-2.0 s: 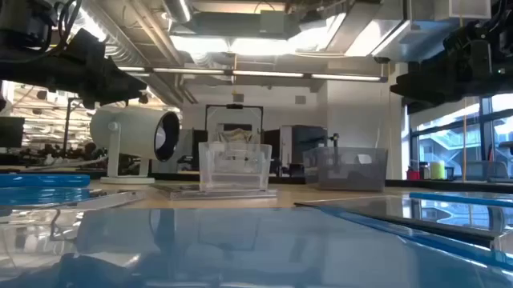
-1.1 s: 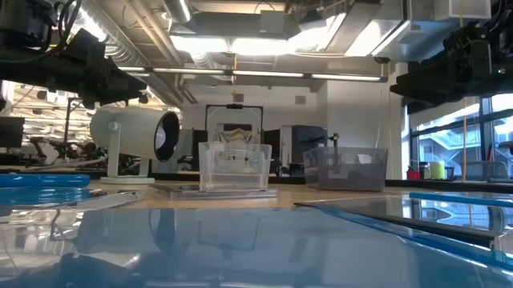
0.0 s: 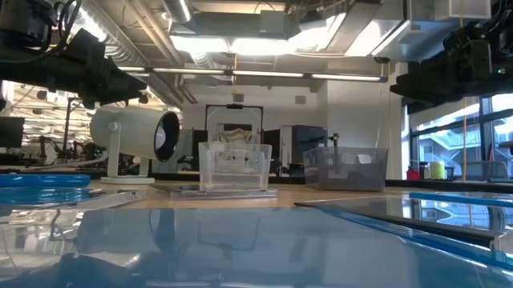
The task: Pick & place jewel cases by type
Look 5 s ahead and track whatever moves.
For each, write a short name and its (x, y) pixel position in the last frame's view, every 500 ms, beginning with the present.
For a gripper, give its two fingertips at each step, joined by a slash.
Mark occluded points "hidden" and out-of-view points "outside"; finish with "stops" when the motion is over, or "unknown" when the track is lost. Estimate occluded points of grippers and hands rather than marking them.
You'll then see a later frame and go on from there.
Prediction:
robot's left gripper: (143, 95)/(147, 89) (143, 95)/(147, 89) (143, 95)/(147, 89) (143, 95)/(147, 89) (143, 95)/(147, 89) (143, 95)/(147, 89) (142, 95)/(147, 89) (148, 37)/(149, 31) (203, 1)/(204, 5) outside/(205, 1) (100, 78)/(81, 76)
robot's right gripper: (396, 85)/(390, 93) (396, 85)/(390, 93) (396, 85)/(390, 93) (396, 85)/(390, 93) (396, 84)/(390, 94) (395, 73)/(390, 82) (392, 88)/(390, 93) (391, 73)/(392, 75) (391, 71)/(396, 73) (391, 71)/(396, 73) (393, 60)/(398, 64)

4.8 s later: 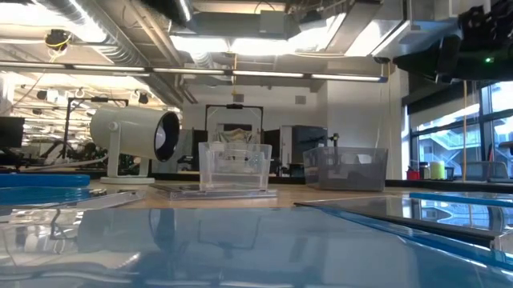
translucent blue disc case: (38, 181) (38, 181) (38, 181) (38, 181) (38, 181) (42, 181) (47, 181) (53, 178) (65, 169) (76, 161) (111, 135)
robot's left gripper: (177, 36)/(169, 33) outside outside outside outside outside outside outside outside outside (56, 110)/(52, 115)
robot's right gripper: (393, 64)/(397, 67) (395, 53)/(401, 58) (398, 47)/(404, 50) stops

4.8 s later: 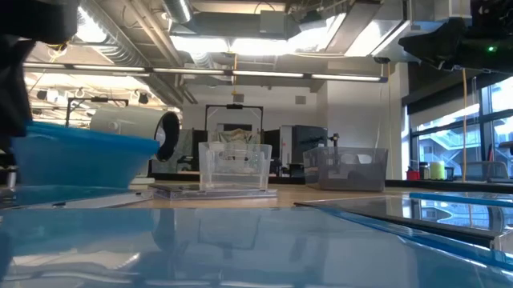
translucent blue disc case: (83, 156) (154, 104) (226, 52) (284, 42) (431, 15) hidden hidden hidden hidden hidden hidden
robot's left gripper: (31, 125)/(28, 130) (93, 79)/(91, 83) (187, 11)/(187, 14) outside/(250, 1) outside outside outside outside outside outside outside
robot's right gripper: (398, 45)/(404, 51) (398, 45)/(404, 51) (400, 36)/(401, 43) (405, 27)/(402, 36) (402, 33)/(401, 39) (410, 17)/(402, 30) (411, 7)/(386, 38) (402, 17)/(374, 53) outside/(360, 23) outside outside

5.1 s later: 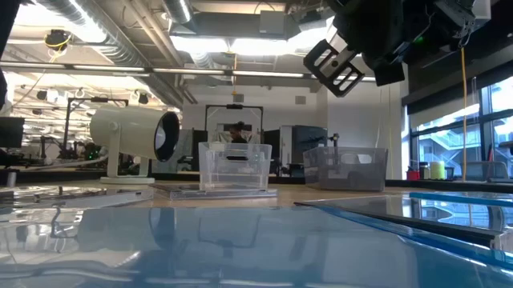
translucent blue disc case: hidden hidden hidden hidden (437, 4) (331, 34) (279, 67) (310, 88) (340, 109) (349, 131) (353, 152)
robot's left gripper: outside outside outside outside outside outside (250, 3)/outside (218, 32)/(210, 26) (225, 35)/(219, 29) stops
robot's right gripper: outside outside outside outside outside (318, 65)/(314, 71) (304, 105)/(304, 107) (333, 100)/(333, 102) (368, 101)/(370, 103) (368, 129)/(371, 131) (369, 142)/(376, 146)

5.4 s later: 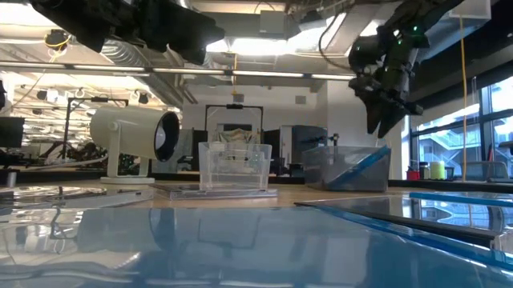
translucent blue disc case: (475, 198) (475, 198) (475, 198) (475, 198) (475, 198) (475, 198) (475, 198) (475, 198) (470, 198) (443, 198) (402, 196)
translucent blue disc case: (236, 244) (236, 244) (236, 244) (236, 244) (236, 244) (236, 244) (236, 244) (236, 244) (234, 244) (218, 244) (191, 244)
clear jewel case with black tray: (425, 216) (425, 216) (425, 216) (425, 216) (425, 216) (425, 216) (425, 216) (425, 216) (422, 216) (404, 216) (372, 215)
robot's left gripper: (224, 34)/(217, 28) (219, 25)/(210, 18) (224, 46)/(220, 41) (225, 48)/(221, 43) (230, 56)/(221, 43) (229, 56)/(217, 39) (278, 66)/(274, 53) (323, 105)/(324, 103) (323, 121)/(324, 120) (317, 129)/(316, 130) (294, 151)/(293, 154)
robot's right gripper: (368, 133)/(377, 137) (376, 104)/(381, 111) (357, 96)/(354, 103) (349, 75)/(341, 83) (350, 87)/(339, 93) (349, 89)/(335, 97) (377, 104)/(365, 116) (467, 137)/(454, 142) (472, 199)/(448, 193) (405, 203)/(386, 193) (342, 197)/(329, 186)

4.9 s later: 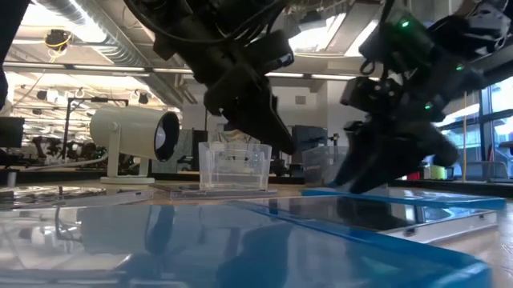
translucent blue disc case: (402, 196) (400, 196) (398, 196) (396, 196) (399, 196) (403, 197) (408, 187) (407, 184) (403, 177) (390, 169) (360, 146)
translucent blue disc case: (191, 244) (189, 244) (188, 244) (187, 244) (187, 244) (187, 244) (180, 244) stops
robot's left gripper: (294, 151)/(293, 154) (290, 149)/(288, 158) (300, 175)/(296, 191) (305, 176)/(298, 195) (310, 180)/(303, 200) (317, 187)/(310, 209) (317, 187)/(311, 208) (316, 186)/(311, 208) (317, 175)/(313, 198) (311, 117)/(308, 132) (282, 92)/(283, 79)
robot's right gripper: (348, 201)/(334, 190) (349, 141)/(340, 144) (408, 113)/(401, 133) (411, 164)/(419, 182) (409, 179)/(421, 199) (397, 188)/(410, 208) (386, 174)/(396, 201) (382, 171)/(388, 195) (385, 173)/(386, 182) (377, 157)/(376, 164) (352, 124)/(351, 128)

